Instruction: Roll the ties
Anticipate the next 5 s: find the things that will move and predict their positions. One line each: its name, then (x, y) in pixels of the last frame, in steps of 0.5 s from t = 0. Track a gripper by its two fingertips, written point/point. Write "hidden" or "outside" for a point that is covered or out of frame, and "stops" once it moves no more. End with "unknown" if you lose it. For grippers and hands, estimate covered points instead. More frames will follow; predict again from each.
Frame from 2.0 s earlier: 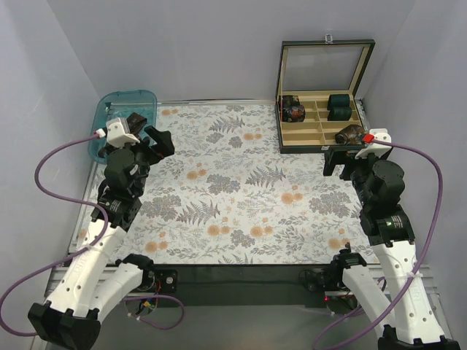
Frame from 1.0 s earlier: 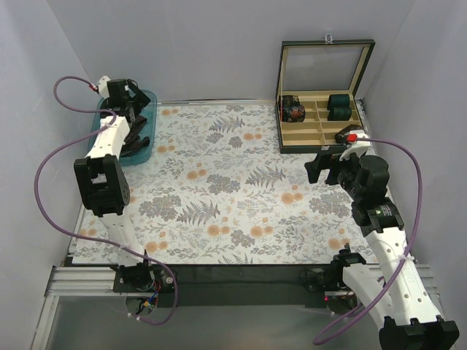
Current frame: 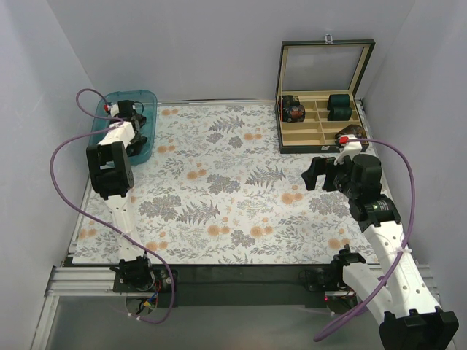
dark brown patterned tie: (126, 138) (161, 149) (197, 161) (225, 170) (225, 170) (225, 170) (225, 170) (223, 169) (222, 167) (220, 168) (218, 171)
robot's left gripper: (133, 143)/(134, 140) (134, 113)/(134, 113) (185, 54)/(185, 54) (192, 166)/(202, 148) (198, 174)/(212, 158) (189, 189)/(201, 173) (189, 181)/(202, 166) (192, 164)/(207, 157) (202, 160)/(205, 159) (206, 161)/(206, 161) (204, 163)/(204, 163)
robot's right gripper: (303, 173)/(327, 170) (305, 175)/(329, 171) (305, 175)/(329, 171) (293, 181)/(314, 177) (273, 189)/(290, 184) (268, 193)/(283, 188) (267, 194)/(282, 189) (267, 194)/(282, 189) (266, 196)/(280, 190) (252, 209)/(263, 198) (241, 199)/(250, 190)

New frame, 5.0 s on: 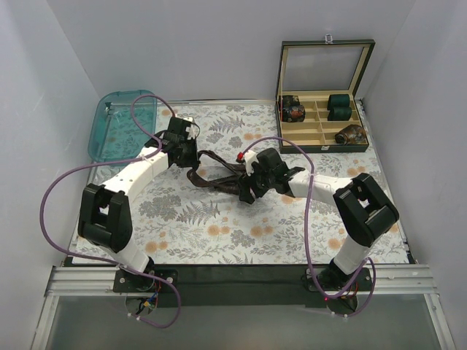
dark brown patterned tie: (217, 171) (212, 172) (206, 172) (202, 172) (203, 172) (203, 171) (211, 174) (214, 174) (218, 173) (224, 170) (231, 167)
robot's left gripper: (204, 163)/(204, 163) (201, 156)/(201, 156) (186, 151)/(186, 151) (190, 150)/(190, 150) (189, 148)/(189, 148) (177, 148)/(177, 148) (189, 156)/(189, 156) (195, 153)/(195, 153) (196, 156)/(196, 155) (195, 156)/(195, 156) (190, 139)/(200, 125)
robot's right gripper: (240, 198)/(249, 189) (249, 186)/(252, 185) (264, 182)/(264, 181) (239, 189)/(247, 188) (229, 187)/(237, 187) (243, 186)/(243, 186) (272, 186)/(282, 185) (260, 205)/(275, 195) (253, 214)/(265, 201) (261, 204)/(261, 204) (269, 197)/(269, 197)

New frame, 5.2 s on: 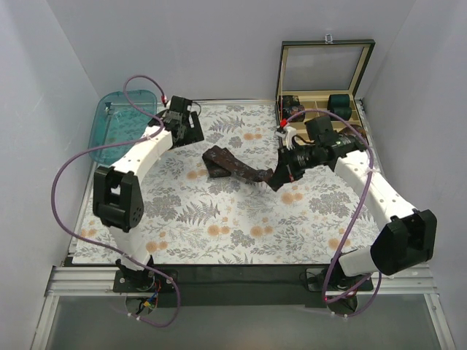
dark brown patterned tie: (233, 166) (244, 155) (244, 156) (244, 158) (241, 156) (228, 135) (220, 128) (230, 171) (233, 172) (241, 173) (245, 174)
robot's left gripper: (187, 148)/(198, 133) (202, 179)/(214, 164) (213, 178)/(229, 170) (223, 167)/(239, 166) (235, 156)/(236, 156) (207, 110)/(207, 110) (197, 114)/(198, 114) (217, 170)/(233, 165) (199, 167)/(214, 156) (195, 166)/(209, 155) (189, 167)/(201, 154)
robot's right gripper: (269, 184)/(269, 184) (261, 141)/(261, 141) (259, 141)/(259, 141) (258, 147)/(258, 147) (259, 151)/(259, 151) (258, 149)/(258, 149) (264, 158)/(264, 158) (295, 189)/(295, 189) (317, 205)/(321, 205) (328, 185)/(336, 186) (324, 166)/(340, 171)

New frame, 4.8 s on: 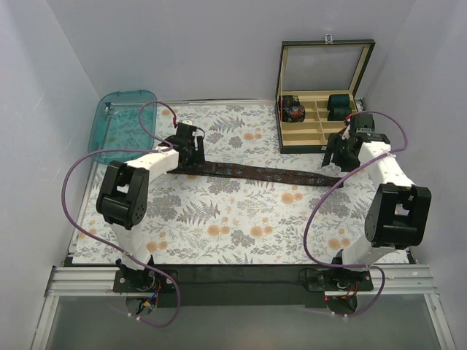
dark brown patterned tie: (247, 173) (241, 178) (235, 182) (212, 192) (212, 192) (209, 193) stops
robot's left gripper: (189, 166)/(201, 154) (190, 168)/(201, 157) (179, 183)/(191, 173) (155, 191)/(165, 178) (187, 162)/(206, 152) (230, 190)/(247, 196) (236, 200)/(249, 207) (244, 196)/(253, 201) (248, 200)/(252, 203) (246, 203)/(250, 205) (240, 201)/(251, 203)
robot's right gripper: (323, 165)/(338, 169) (281, 172)/(291, 172) (267, 172)/(276, 171) (259, 190)/(267, 187) (279, 162)/(302, 157) (297, 187)/(318, 190) (294, 189)/(313, 192) (292, 192)/(309, 195) (296, 192)/(309, 195) (303, 192)/(308, 194) (309, 194)/(310, 194)

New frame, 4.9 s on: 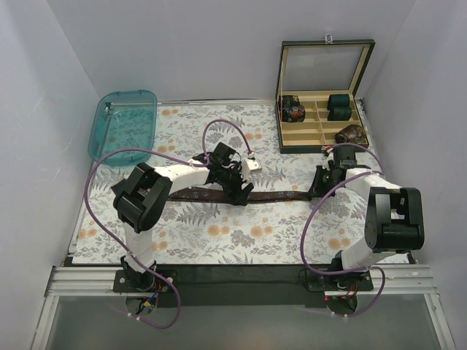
robot's left gripper: (241, 201)/(252, 204) (235, 197)/(247, 199) (234, 195)/(246, 197) (230, 193)/(243, 194) (230, 192)/(239, 193) (214, 198)/(222, 196) (194, 195)/(211, 191) (237, 181)/(257, 181) (262, 193)/(279, 199) (267, 193)/(276, 197) (270, 196)/(274, 199)
robot's right gripper: (308, 194)/(309, 195) (315, 189)/(317, 189) (323, 192)/(327, 193) (329, 192)/(330, 193) (331, 193)/(333, 193) (322, 193)/(324, 193) (314, 180)/(319, 181) (308, 168)/(325, 171) (304, 180)/(323, 184) (303, 178)/(320, 182) (301, 184)/(314, 188)

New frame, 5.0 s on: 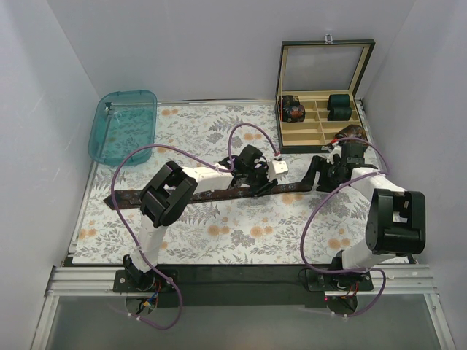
robot's left gripper: (270, 196)/(274, 199) (270, 196)/(274, 199) (264, 193)/(278, 197) (277, 181)/(283, 178) (287, 180)/(291, 177) (291, 181)/(293, 179) (290, 182)/(291, 180) (285, 188)/(286, 187) stops
robot's right gripper: (301, 184)/(314, 188) (297, 184)/(306, 187) (299, 183)/(306, 187) (300, 184)/(306, 187) (304, 187)/(305, 187) (305, 187)/(305, 187) (305, 187)/(305, 187) (307, 188)/(307, 188) (315, 192)/(315, 192) (311, 186)/(311, 186) (300, 185)/(300, 185)

